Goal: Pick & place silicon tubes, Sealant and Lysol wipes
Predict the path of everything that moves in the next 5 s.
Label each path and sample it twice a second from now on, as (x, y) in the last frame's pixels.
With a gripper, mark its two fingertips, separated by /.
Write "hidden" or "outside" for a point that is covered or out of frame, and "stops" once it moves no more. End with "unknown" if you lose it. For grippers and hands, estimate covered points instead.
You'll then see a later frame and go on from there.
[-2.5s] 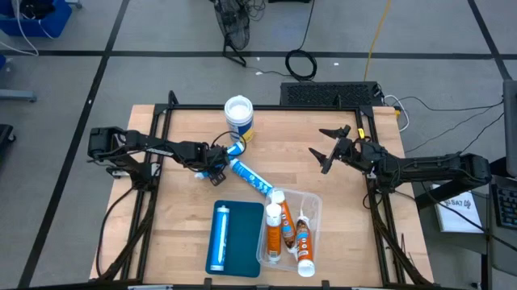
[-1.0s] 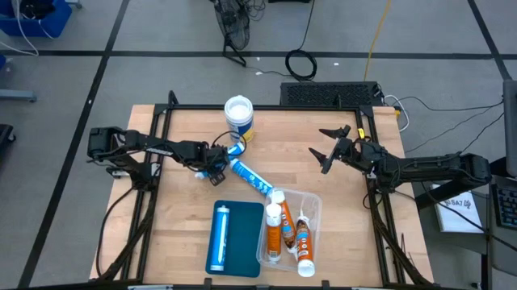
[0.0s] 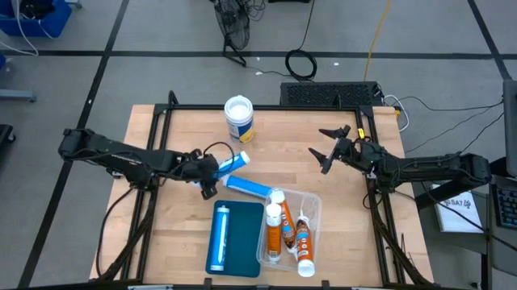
blue silicone tube: (223, 169) (227, 200) (231, 231) (232, 244) (231, 254) (225, 266) (224, 272) (227, 257) (231, 242) (237, 242) (243, 241)
robot's left gripper: (214, 169)/(218, 179) (231, 202)/(230, 214) (235, 227)/(233, 241) (242, 245)/(239, 260) (243, 250)/(240, 265) (235, 271)/(230, 287) (234, 274)/outside (234, 270)/(229, 287) (236, 243)/(237, 256) (239, 236)/(242, 246) (240, 241)/(242, 251)

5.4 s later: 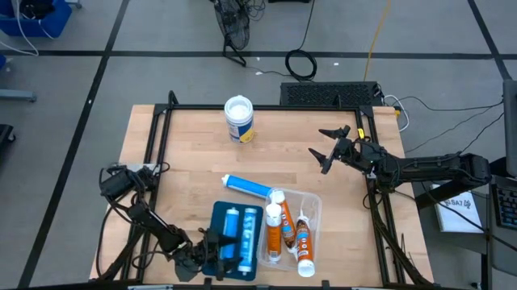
robot's left gripper: (240, 241)/(244, 259) (243, 243)/(246, 262) (243, 209)/(248, 230) (235, 168)/(245, 185) (237, 148)/(248, 163) (234, 134)/(246, 146) (235, 130)/(246, 142) (239, 137)/(247, 150) (238, 144)/(242, 159) (243, 160)/(245, 177) (243, 174)/(243, 191)

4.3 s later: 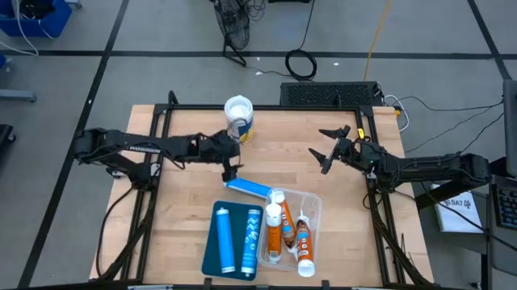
blue silicone tube: (250, 188) (251, 188) (251, 188) (252, 186) (251, 177) (251, 173) (252, 174) (254, 176) (255, 179) stops
robot's left gripper: (240, 149)/(243, 165) (242, 171)/(243, 188) (242, 177)/(242, 193) (239, 176)/(244, 191) (238, 169)/(244, 182) (237, 167)/(245, 179) (237, 175)/(246, 185) (249, 169)/(253, 184) (253, 168)/(256, 183) (254, 178)/(256, 194) (253, 180)/(256, 194)

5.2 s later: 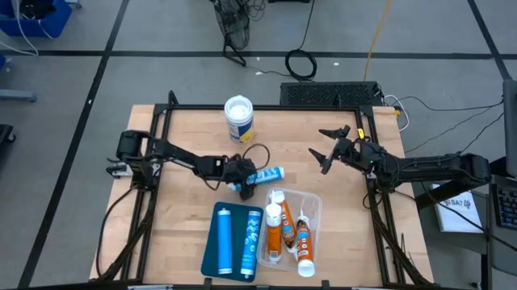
blue silicone tube: (257, 178) (255, 170) stops
robot's left gripper: (251, 172)/(256, 186) (247, 163)/(254, 176) stops

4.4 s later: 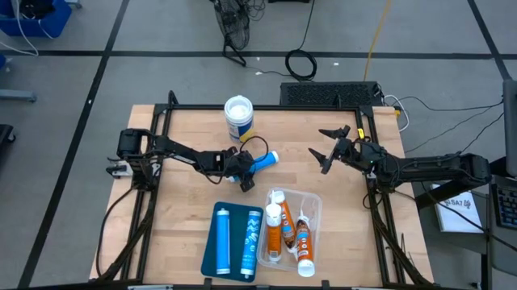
blue silicone tube: (254, 167) (254, 167) (254, 167) (254, 167) (254, 167) (254, 167) (254, 166) (253, 167) (249, 180) (235, 208) (236, 216)
robot's left gripper: (248, 164)/(253, 173) (249, 164)/(253, 173) (248, 164)/(253, 173) (248, 163)/(253, 174) (248, 164)/(253, 173) (249, 164)/(253, 172) (248, 163)/(253, 172) (249, 162)/(253, 171) (248, 173)/(249, 185) (233, 206)/(231, 219) (238, 216)/(243, 224)

